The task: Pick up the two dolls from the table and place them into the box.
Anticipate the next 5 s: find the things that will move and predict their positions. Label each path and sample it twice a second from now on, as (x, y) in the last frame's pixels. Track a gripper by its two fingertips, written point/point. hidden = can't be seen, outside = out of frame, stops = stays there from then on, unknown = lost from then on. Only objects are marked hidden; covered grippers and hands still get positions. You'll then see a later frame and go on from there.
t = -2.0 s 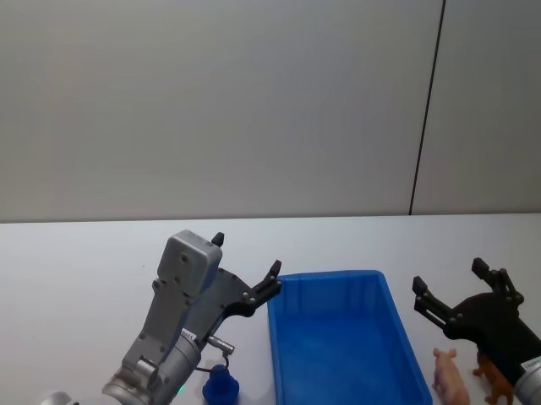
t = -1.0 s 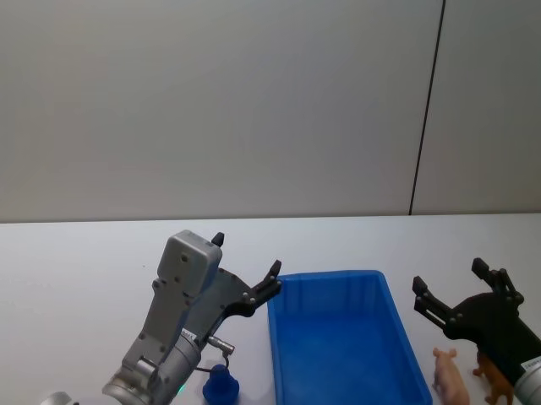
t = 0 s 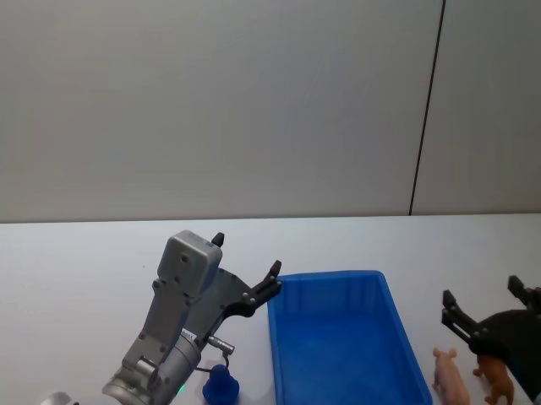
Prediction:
brown toy lion: (493, 368) (493, 368) (493, 368) (493, 368) (493, 367) (490, 354) (481, 322) (432, 274) (361, 356) (348, 367) (348, 367)
robot's right gripper: (447, 297)/(509, 282) (481, 319)/outside (487, 346)/outside (486, 370)/outside (490, 381)/(520, 375) (488, 381)/(504, 377) (479, 339)/(495, 335) (430, 293)/(446, 287) (363, 305)/(385, 294) (346, 317)/(390, 295) (385, 316)/(440, 296)

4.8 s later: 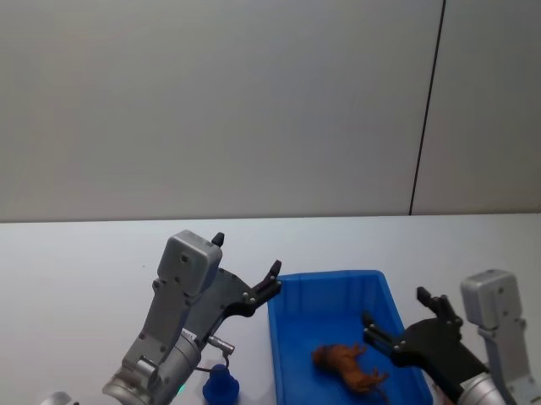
pink toy pig: (451, 379) (451, 379) (451, 379) (451, 379) (449, 368) (446, 349) (443, 331) (406, 349) (378, 364) stops
robot's right gripper: (365, 315)/(417, 293) (415, 329)/(472, 312) (443, 355)/(502, 340) (436, 377)/(492, 362) (433, 388)/(477, 376) (445, 382)/(466, 376) (438, 346)/(459, 340) (392, 296)/(412, 288) (345, 295)/(384, 277) (364, 297)/(418, 275) (412, 302)/(470, 285)

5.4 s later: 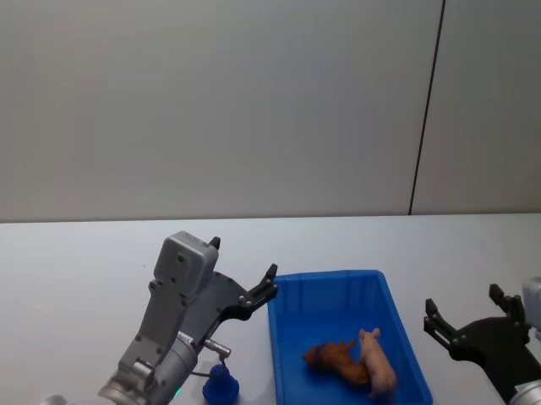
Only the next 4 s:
round blue toy: (221, 386) (221, 386) (221, 386) (220, 386) (220, 383) (223, 373) (243, 333) (275, 325) (315, 358)
robot's left gripper: (216, 242)/(270, 268) (198, 274)/(251, 296) (188, 319)/(239, 340) (187, 355)/(234, 374) (203, 366)/(227, 375) (213, 362)/(226, 367) (229, 319)/(238, 323) (271, 284)/(280, 290) (311, 266)/(343, 291)
robot's right gripper: (429, 305)/(489, 290) (436, 306)/(497, 292) stops

